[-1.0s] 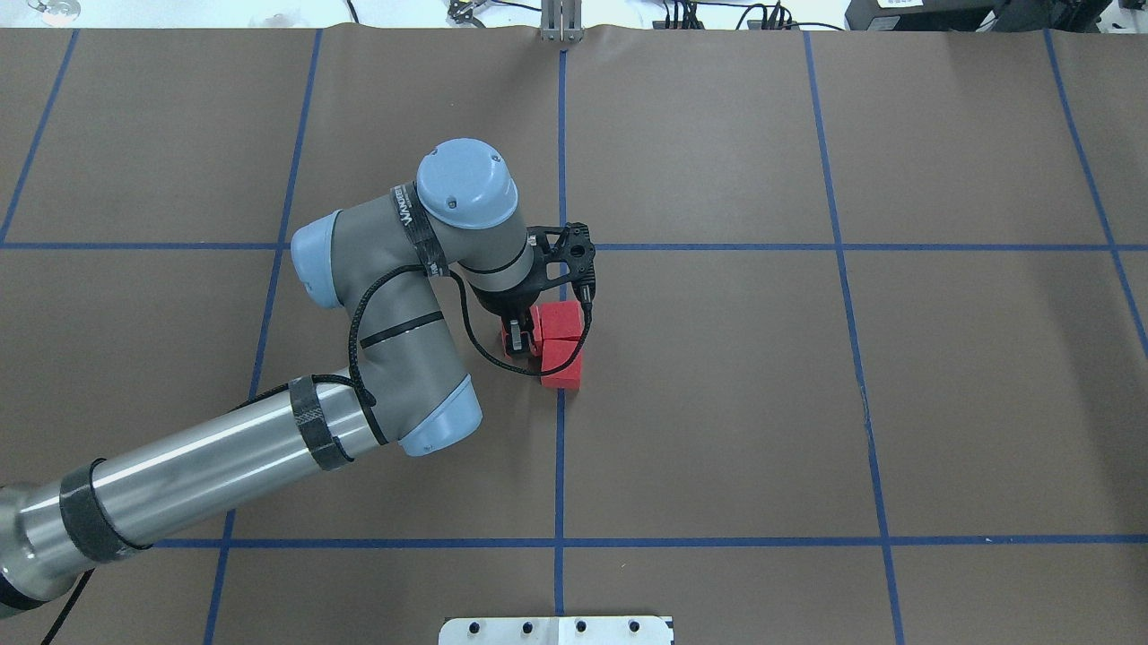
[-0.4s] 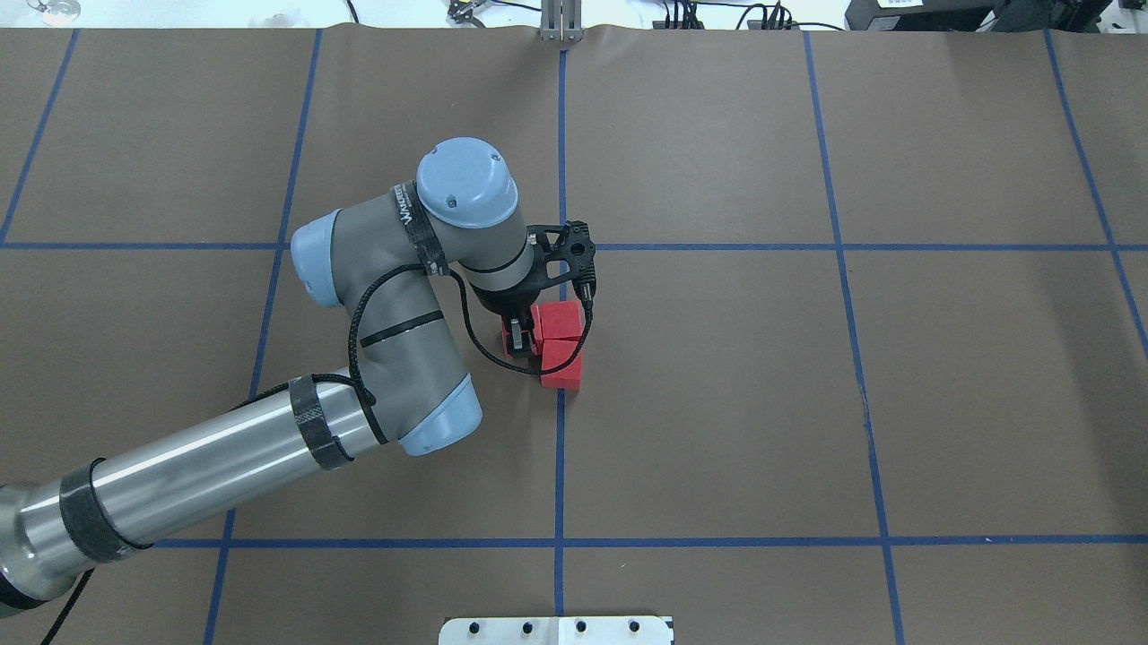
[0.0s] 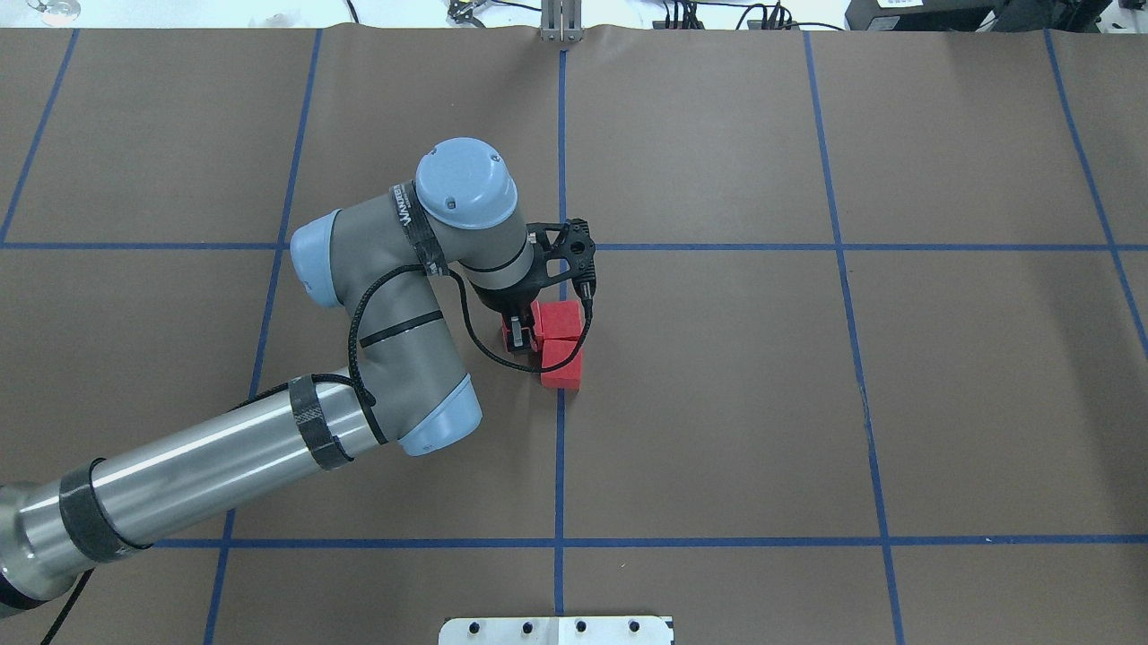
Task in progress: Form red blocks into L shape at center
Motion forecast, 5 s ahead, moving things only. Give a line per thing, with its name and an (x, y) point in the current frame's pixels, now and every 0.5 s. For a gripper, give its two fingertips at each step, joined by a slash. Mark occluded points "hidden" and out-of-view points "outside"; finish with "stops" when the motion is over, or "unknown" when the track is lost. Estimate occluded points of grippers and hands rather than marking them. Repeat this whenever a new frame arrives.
robot's left gripper: (528, 307)/(531, 343) (528, 305)/(532, 343) (527, 292)/(532, 349) (520, 259)/(528, 321) (388, 185)/(415, 236) (121, 156)/(170, 188) outside outside outside outside outside

